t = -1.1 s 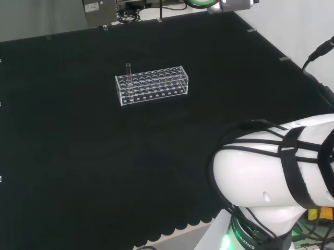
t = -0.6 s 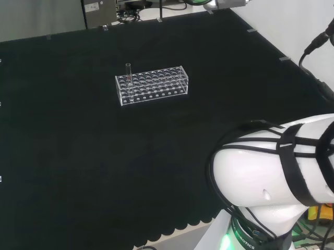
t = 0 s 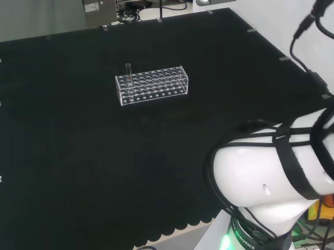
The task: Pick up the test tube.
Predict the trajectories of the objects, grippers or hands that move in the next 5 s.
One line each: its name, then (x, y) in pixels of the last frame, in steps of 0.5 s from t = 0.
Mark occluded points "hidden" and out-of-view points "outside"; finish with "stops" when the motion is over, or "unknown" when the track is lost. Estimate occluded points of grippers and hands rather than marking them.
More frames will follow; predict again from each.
robot's hand: outside outside (136, 2) (129, 24) (128, 41) (128, 51) (132, 65) (132, 70) (133, 71) (136, 72) (133, 70)

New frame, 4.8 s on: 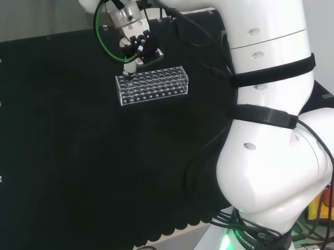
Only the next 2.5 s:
clear glass test tube: (130, 82) (130, 82) (130, 82) (129, 78) (130, 69) (131, 59)
robot's hand: (135, 71) (130, 70) (128, 72) (126, 67) (127, 63) (128, 52)

